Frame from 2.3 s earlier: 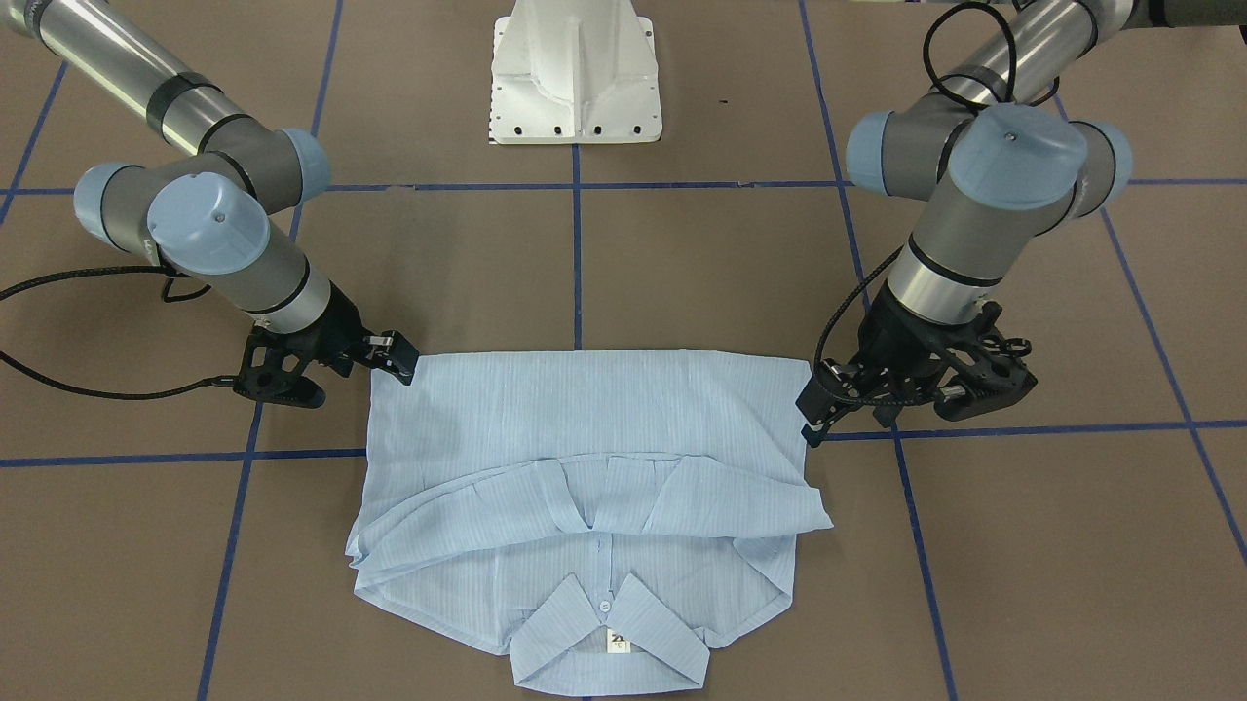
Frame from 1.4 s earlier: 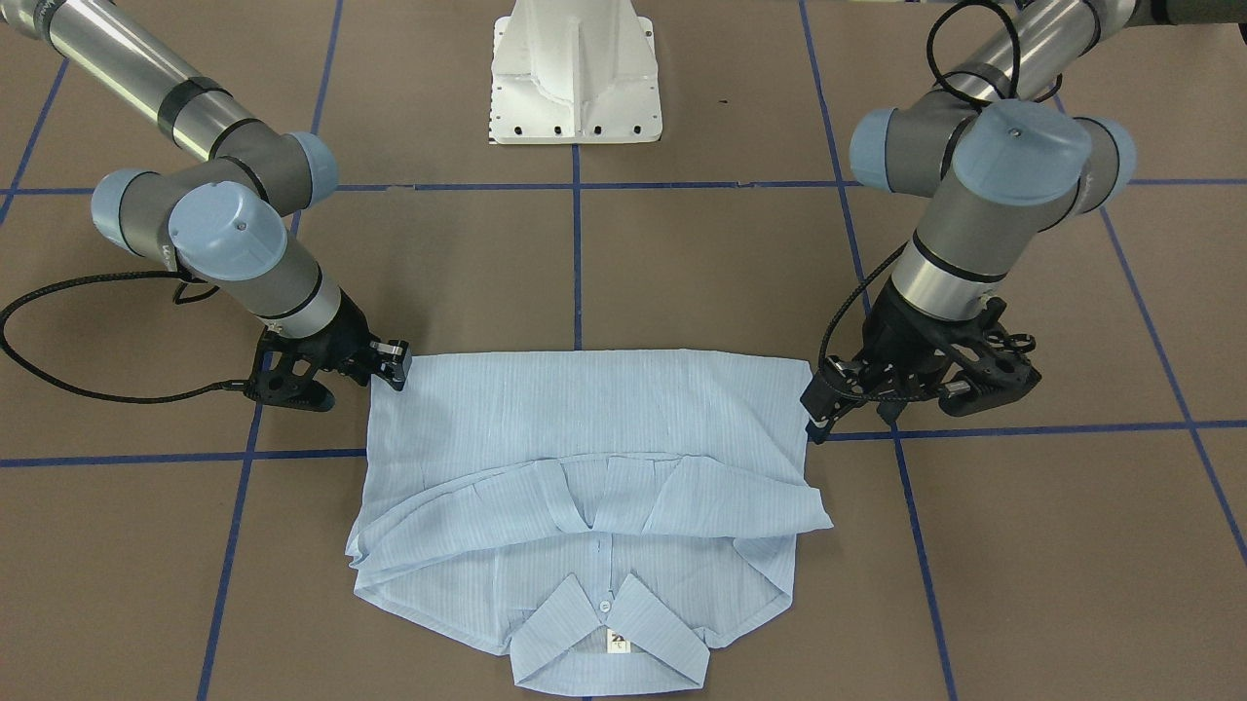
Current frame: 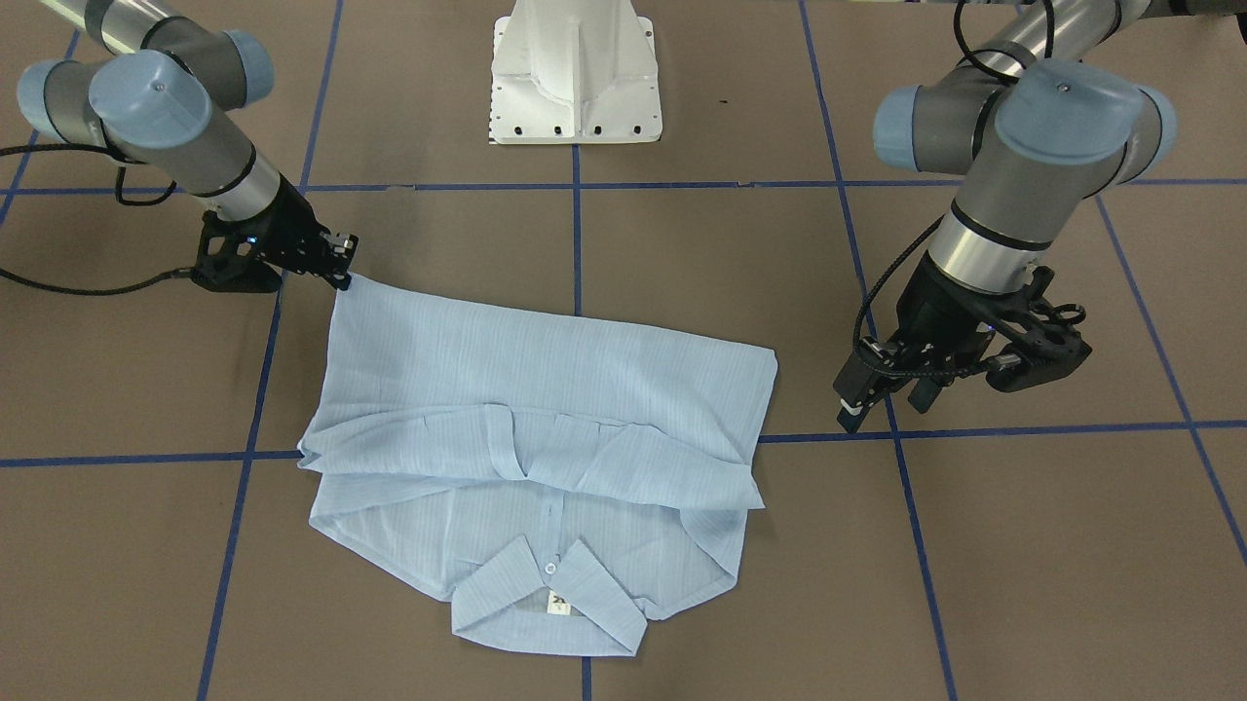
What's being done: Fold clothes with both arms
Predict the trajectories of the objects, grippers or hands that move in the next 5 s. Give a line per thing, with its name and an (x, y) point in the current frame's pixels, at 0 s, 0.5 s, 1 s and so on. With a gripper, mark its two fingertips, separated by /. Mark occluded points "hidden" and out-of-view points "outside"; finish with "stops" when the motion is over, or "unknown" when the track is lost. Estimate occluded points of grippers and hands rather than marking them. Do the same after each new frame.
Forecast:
light blue shirt: (538, 458) (508, 406) (479, 354) (449, 302) (446, 296) (446, 296) (446, 296) (446, 296) (448, 297) (468, 311) (489, 325)
robot's left gripper: (917, 408)/(851, 425) (925, 395)/(859, 410) (910, 387)/(844, 399) (828, 343)/(760, 348) (730, 302)/(670, 313) (695, 297)/(639, 311) (691, 301)/(642, 315) (684, 302)/(647, 313) (675, 304)/(653, 310) (665, 306)/(665, 306) (707, 369)/(707, 369)
robot's right gripper: (340, 270)/(340, 270) (341, 151)/(341, 151) (385, 78)/(368, 80) (433, 109)/(377, 118) (431, 159)/(371, 171) (428, 186)/(367, 198) (427, 187)/(366, 199) (426, 187)/(365, 199) (426, 187)/(365, 199) (422, 190)/(361, 201) (419, 194)/(358, 205)

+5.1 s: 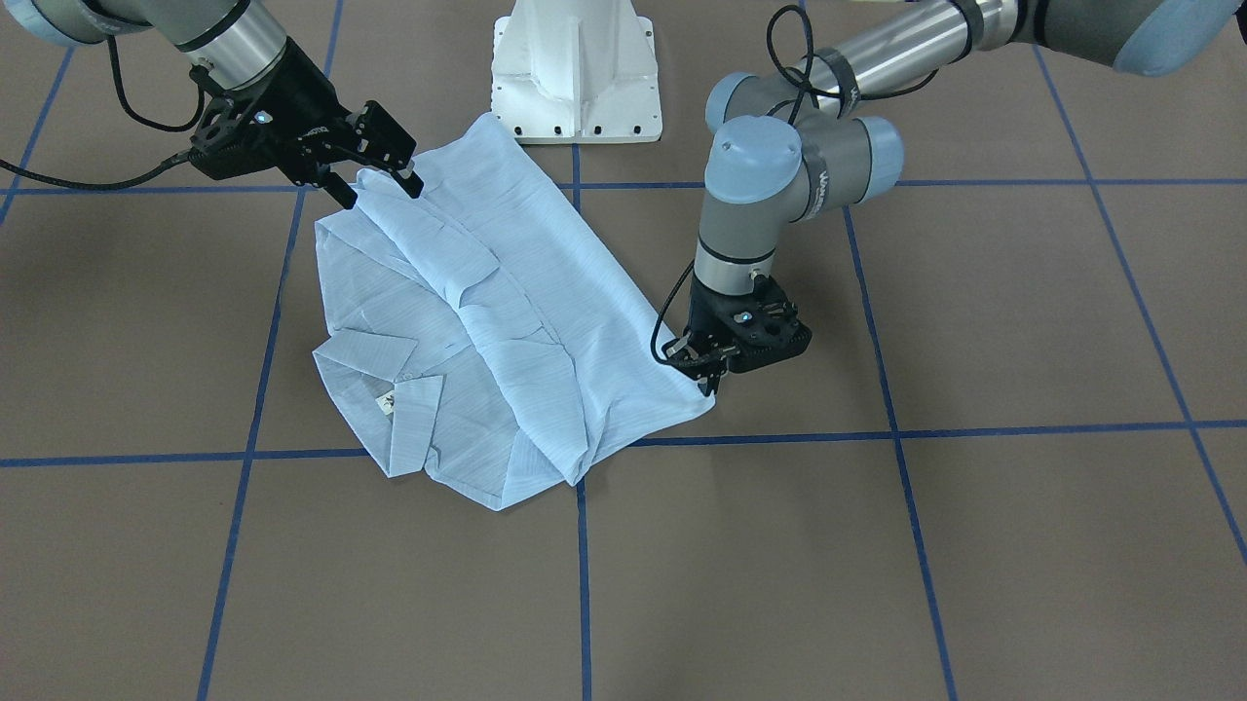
light blue shirt: (493, 327) (522, 371) (551, 415) stops
robot's left gripper: (707, 389)/(706, 389) (708, 524)/(708, 524) (716, 591)/(715, 591) (743, 571)/(685, 580) (806, 476)/(733, 482) (858, 373)/(782, 372) (862, 366)/(787, 366) (859, 367)/(785, 369) (852, 368)/(779, 369) (831, 360)/(759, 362) (799, 348)/(729, 349)
robot's right gripper: (418, 195)/(357, 205) (411, 202)/(350, 211) (408, 218)/(346, 225) (419, 228)/(356, 236) (487, 238)/(417, 246) (543, 238)/(477, 253) (560, 239)/(500, 256) (554, 241)/(496, 258) (540, 248)/(481, 263) (509, 253)/(448, 267) (420, 247)/(355, 257)

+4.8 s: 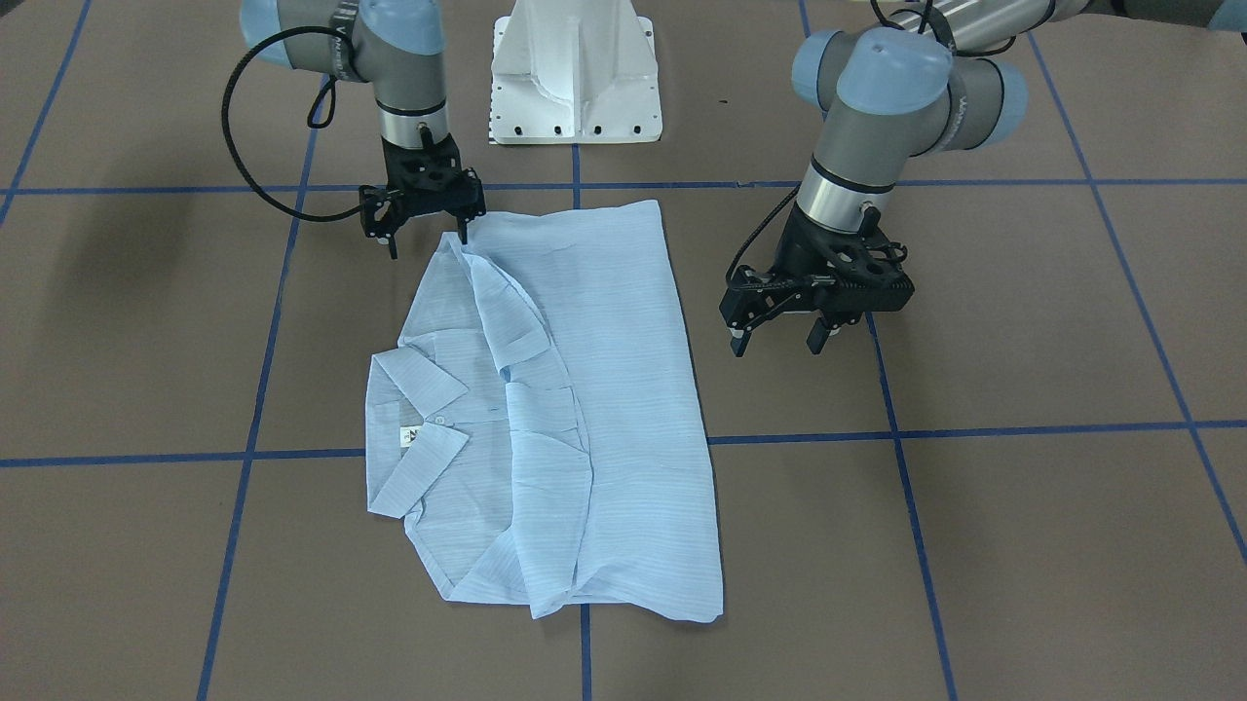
robot's left gripper: (809, 351)/(739, 353) (797, 347)/(726, 348) (799, 350)/(729, 350) (802, 352)/(732, 353) (802, 351)/(732, 353) (799, 351)/(730, 352) (794, 348)/(725, 350) (780, 340)/(712, 342) (767, 333)/(699, 335) (770, 336)/(703, 338) (775, 342)/(708, 345)
robot's right gripper: (459, 244)/(396, 257) (383, 259)/(314, 268) (464, 272)/(395, 289) (508, 271)/(442, 290) (535, 270)/(474, 289) (533, 280)/(474, 297) (513, 291)/(453, 307) (417, 331)/(350, 347) (309, 350)/(231, 370) (399, 373)/(321, 400) (502, 409)/(428, 436)

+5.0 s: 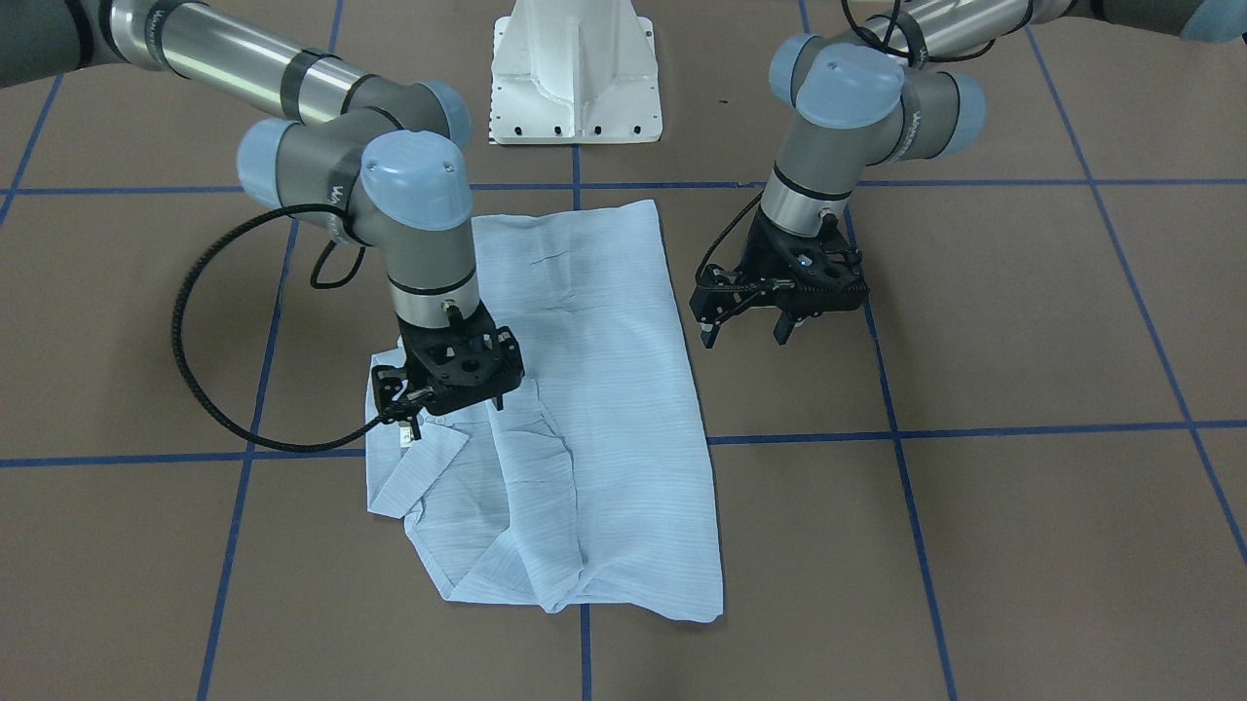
robot's left gripper: (775, 342)/(708, 344) (774, 344)/(708, 346) (774, 344)/(708, 346) (773, 343)/(707, 346) (768, 342)/(702, 345) (761, 340)/(694, 342) (756, 336)/(690, 337) (744, 317)/(677, 314) (727, 273)/(665, 273) (690, 233)/(634, 238) (669, 209)/(618, 217)
robot's right gripper: (492, 407)/(418, 434) (552, 422)/(482, 446) (562, 425)/(495, 446) (548, 432)/(482, 452) (521, 449)/(453, 468) (458, 479)/(385, 499) (364, 501)/(281, 528) (390, 446)/(309, 477) (417, 340)/(341, 362) (413, 276)/(342, 290) (420, 256)/(350, 266)

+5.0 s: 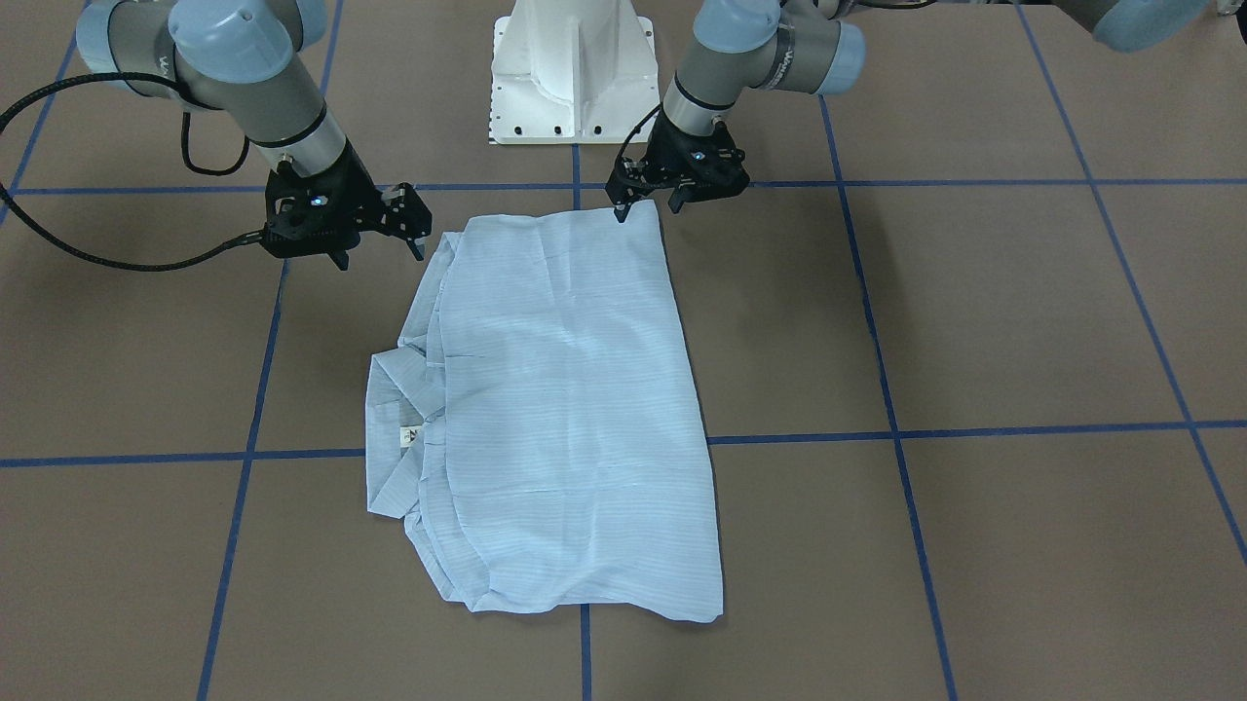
robot's left gripper: (670, 212)/(620, 219) (659, 201)/(613, 208) (665, 216)/(623, 224) (664, 222)/(622, 230) (657, 218)/(615, 225) (653, 215)/(614, 222) (638, 219)/(626, 221) (632, 218)/(631, 218) (628, 203)/(627, 203) stops
robot's right gripper: (419, 257)/(349, 267) (420, 253)/(351, 261) (420, 253)/(350, 261) (420, 252)/(350, 261) (417, 252)/(348, 260) (417, 251)/(348, 260) (414, 251)/(345, 259) (420, 242)/(351, 248) (471, 221)/(408, 215) (507, 221)/(450, 203) (509, 240)/(453, 219)

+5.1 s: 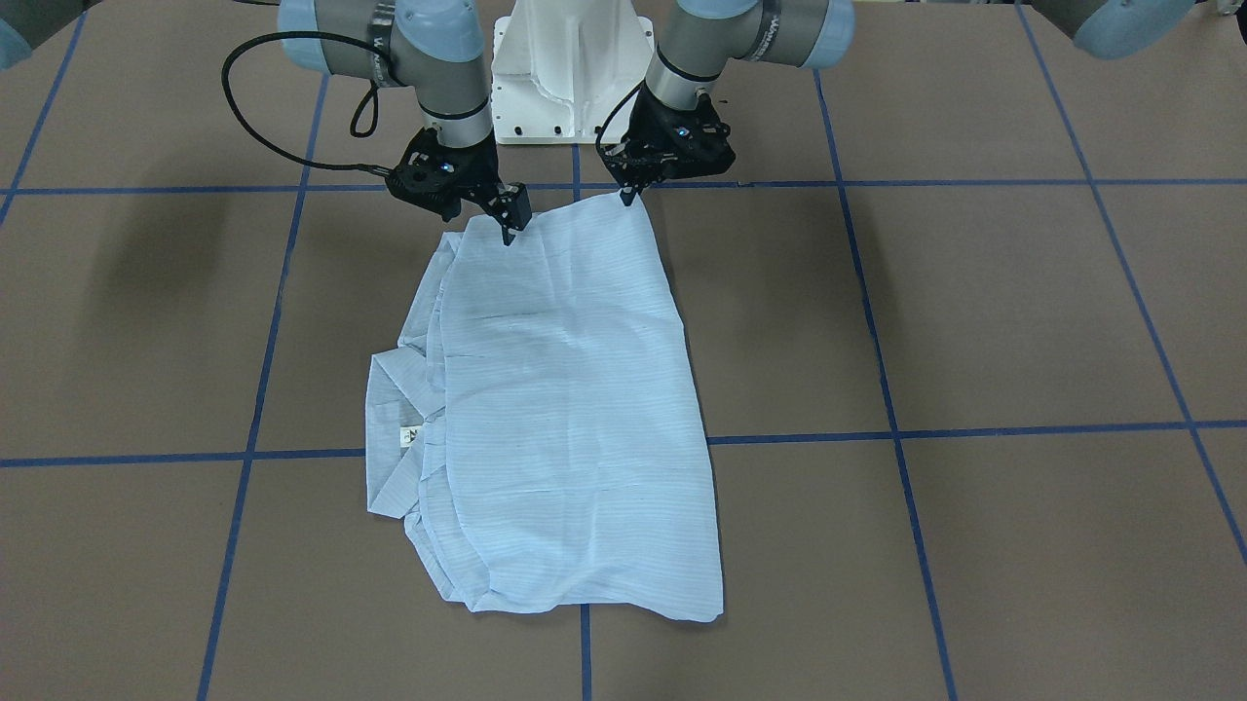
light blue shirt: (553, 415) (553, 415) (553, 415) (553, 415) (553, 415) (553, 415) (553, 411) (549, 350) (546, 295) (548, 303) (549, 308)
robot's left gripper: (627, 203)/(626, 203) (626, 204)/(625, 204) (626, 204)/(625, 204) (625, 203)/(624, 204) (626, 204)/(625, 204) (626, 205)/(625, 205) (625, 202)/(624, 202) (621, 167)/(620, 168) (622, 78)/(621, 78) (632, 95)/(631, 95) (638, 212)/(637, 212)
robot's right gripper: (507, 242)/(451, 221) (500, 250)/(445, 228) (492, 252)/(438, 230) (491, 254)/(438, 231) (478, 251)/(456, 242) (466, 249)/(465, 249) (468, 240)/(467, 239) (475, 197)/(474, 196) (488, 114)/(487, 114) (487, 136)/(487, 135) (477, 236)/(476, 236)

